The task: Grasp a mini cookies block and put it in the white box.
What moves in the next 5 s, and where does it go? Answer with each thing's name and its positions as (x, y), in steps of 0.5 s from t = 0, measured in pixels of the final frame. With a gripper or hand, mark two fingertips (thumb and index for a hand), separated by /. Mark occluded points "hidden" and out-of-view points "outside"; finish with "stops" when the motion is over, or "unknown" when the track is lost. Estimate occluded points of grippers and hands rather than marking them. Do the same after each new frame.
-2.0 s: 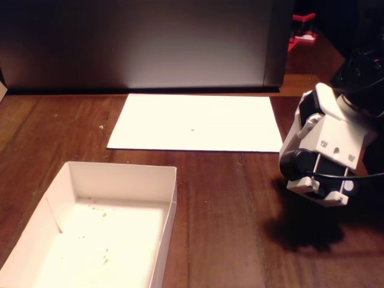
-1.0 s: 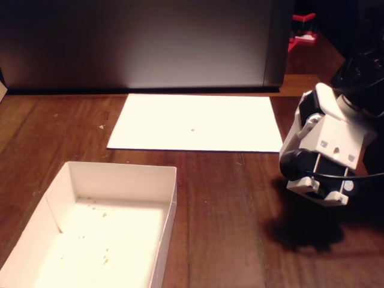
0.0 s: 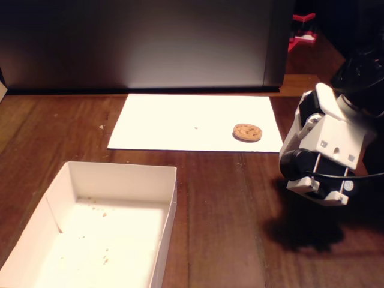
human hand: outside (307, 86)/(280, 80) (352, 58)/(337, 44) outside outside outside outside outside outside outside outside
gripper: (293, 183)/(293, 183) (293, 183)/(293, 183) (293, 183)/(293, 183) (293, 183)/(293, 183) (293, 183)/(293, 183) (293, 183)/(293, 183) (277, 180)/(276, 179) (255, 141)/(247, 135) (237, 82)/(224, 72) (244, 85)/(231, 78) (252, 99)/(233, 91)

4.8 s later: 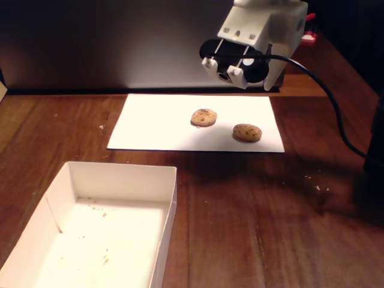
mini chocolate chip cookie: (247, 133) (247, 133) (247, 133) (247, 133) (247, 133) (247, 133) (247, 133) (245, 133) (241, 127) (236, 121) (224, 93)
gripper: (255, 99)/(240, 93) (260, 122)/(237, 113) (259, 133)/(225, 121) (262, 145)/(227, 135) (264, 145)/(230, 135) (260, 148)/(227, 139) (255, 148)/(229, 140) (253, 147)/(231, 140) (249, 148)/(227, 140) (248, 147)/(227, 140) (228, 111)/(205, 100)

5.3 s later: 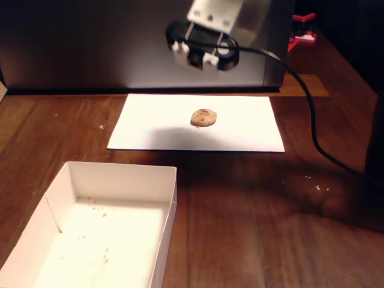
mini chocolate chip cookie: (211, 56) (155, 71) (127, 121) (119, 177) (129, 217) stops
gripper: (208, 82)/(182, 70) (154, 58)/(119, 39) (130, 160)/(90, 153) (127, 191)/(80, 185) (125, 192)/(63, 186) (132, 189)/(132, 189) (119, 115)/(119, 115) (162, 63)/(162, 62) (186, 51)/(186, 50) (198, 69)/(195, 68) (190, 86)/(185, 83)

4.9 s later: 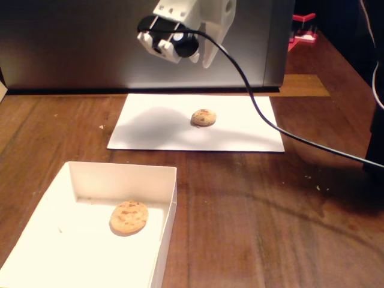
gripper: (192, 76)/(187, 73) (196, 116)/(191, 114) (198, 104)/(188, 99) (207, 112)/(183, 102) (209, 120)/(179, 108) (213, 121)/(185, 110) (221, 131)/(193, 122) (207, 125)/(179, 114) (214, 125)/(186, 116) (216, 128)/(189, 120) (215, 129)/(189, 120)

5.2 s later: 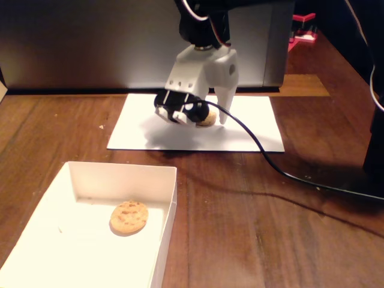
mini chocolate chip cookie: (204, 118) (204, 117) (203, 117) (199, 106) (191, 78) (173, 27) (146, 35) (131, 84) (115, 134) (107, 184) (128, 235)
gripper: (214, 132)/(187, 124) (211, 133)/(187, 125) (210, 133)/(194, 128) (210, 133)/(194, 128) (196, 95)/(178, 87) (177, 35)/(154, 23) (151, 55)/(121, 43) (128, 125)/(92, 118) (116, 185)/(80, 180) (121, 203)/(75, 199) (123, 197)/(109, 196)

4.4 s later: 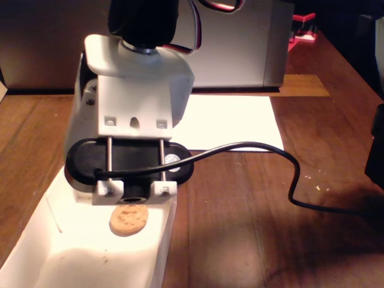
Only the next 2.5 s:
mini chocolate chip cookie: (103, 174) (124, 225) (137, 256) stops
gripper: (121, 202)/(83, 198) (122, 203)/(77, 199) (137, 146)/(137, 146) (177, 40)/(177, 40) (236, 78)/(236, 78) (263, 126)/(263, 126)

